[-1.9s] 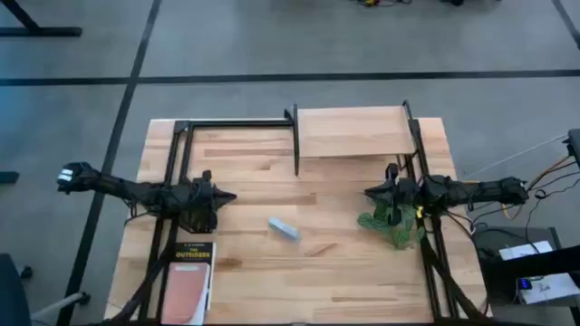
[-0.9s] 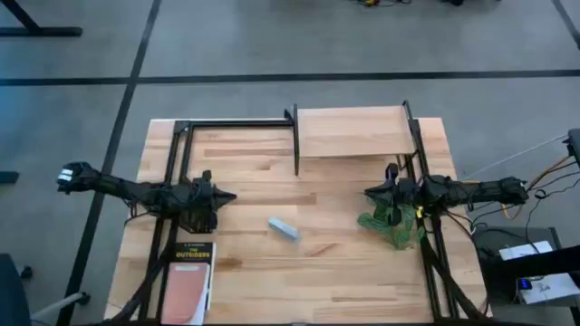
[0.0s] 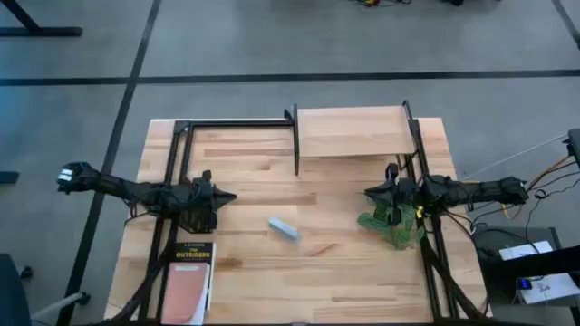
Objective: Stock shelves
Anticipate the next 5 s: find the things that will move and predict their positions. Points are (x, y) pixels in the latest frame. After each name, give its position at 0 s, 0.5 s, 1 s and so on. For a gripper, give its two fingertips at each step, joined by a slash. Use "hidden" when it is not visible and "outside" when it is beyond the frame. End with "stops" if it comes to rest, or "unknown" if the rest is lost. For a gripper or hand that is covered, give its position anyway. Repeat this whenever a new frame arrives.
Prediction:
right gripper: (364, 190)/(364, 193) (364, 190)/(364, 193) (364, 190)/(364, 193) (364, 190)/(364, 193) (364, 190)/(364, 193) (368, 189)/(368, 191) (366, 196)/(366, 198) (351, 207)/(352, 210) (332, 217)/(332, 220) (304, 219)/(304, 222) (291, 217)/(291, 221)

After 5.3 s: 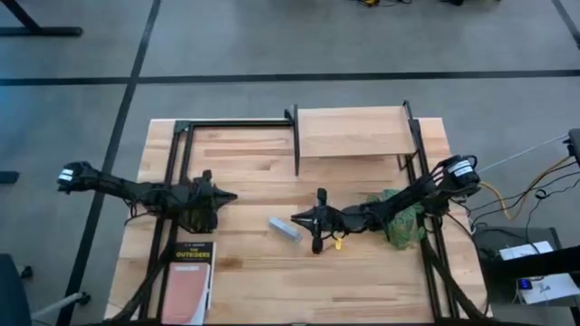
right gripper: (291, 216)/(291, 220) (294, 226)/(294, 230) (295, 224)/(295, 228) (293, 225)/(293, 229) (290, 226)/(289, 230) (291, 223)/(290, 227) (294, 220)/(293, 225) (296, 225)/(294, 228) (295, 227)/(293, 231) stops

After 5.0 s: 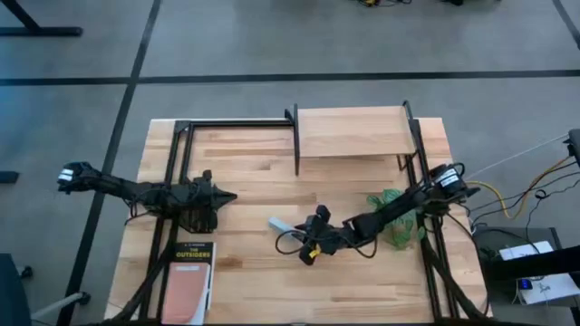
light blue stapler: (285, 230) (285, 230) (284, 230) (282, 229) (280, 228) (280, 226) (285, 217) (301, 202) (316, 199) (330, 200) (343, 203)
right gripper: (295, 227)/(291, 235) (294, 227)/(289, 235) (291, 225)/(285, 235) (287, 225)/(281, 235) (287, 225)/(282, 235) (286, 223)/(282, 233) (289, 212)/(285, 223) (300, 194)/(296, 206) (307, 190)/(304, 197) (318, 192)/(315, 197) (335, 197)/(332, 204)

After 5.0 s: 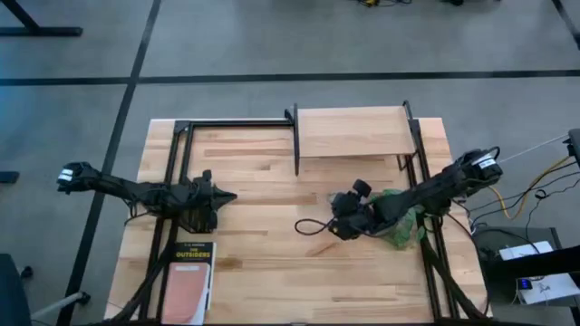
light blue stapler: (343, 203) hidden hidden hidden hidden hidden hidden hidden hidden (381, 128) (379, 128)
right gripper: (335, 197)/(332, 204) (343, 192)/(338, 200) (348, 191)/(343, 199) (349, 193)/(343, 201) (344, 187)/(339, 195) (338, 180)/(332, 188) (332, 172)/(326, 180) (351, 147)/(344, 154) (373, 126)/(367, 132) (382, 123)/(375, 130) (380, 124)/(373, 131)

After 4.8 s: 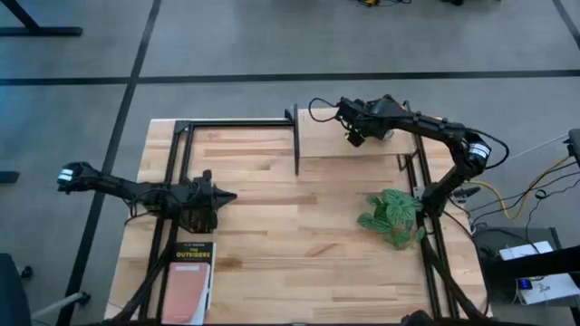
right gripper: (382, 123)/(374, 130) (379, 124)/(372, 131) (378, 123)/(370, 129) (381, 122)/(372, 129) (384, 127)/(376, 133) (386, 131)/(378, 136) (386, 132)/(378, 137) (385, 132)/(377, 138) (384, 133)/(376, 136) (382, 135)/(372, 136) (380, 136)/(370, 134)

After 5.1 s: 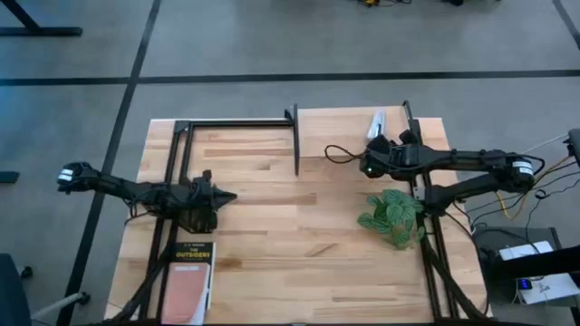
right gripper: (380, 136)/(370, 134) (380, 138)/(370, 135) (381, 139)/(370, 136) (383, 138)/(370, 136) (383, 138)/(370, 136) (383, 138)/(370, 137) (382, 139)/(370, 139) (382, 142)/(369, 142) (387, 147)/(376, 148) (390, 147)/(379, 149) (392, 148)/(382, 149)

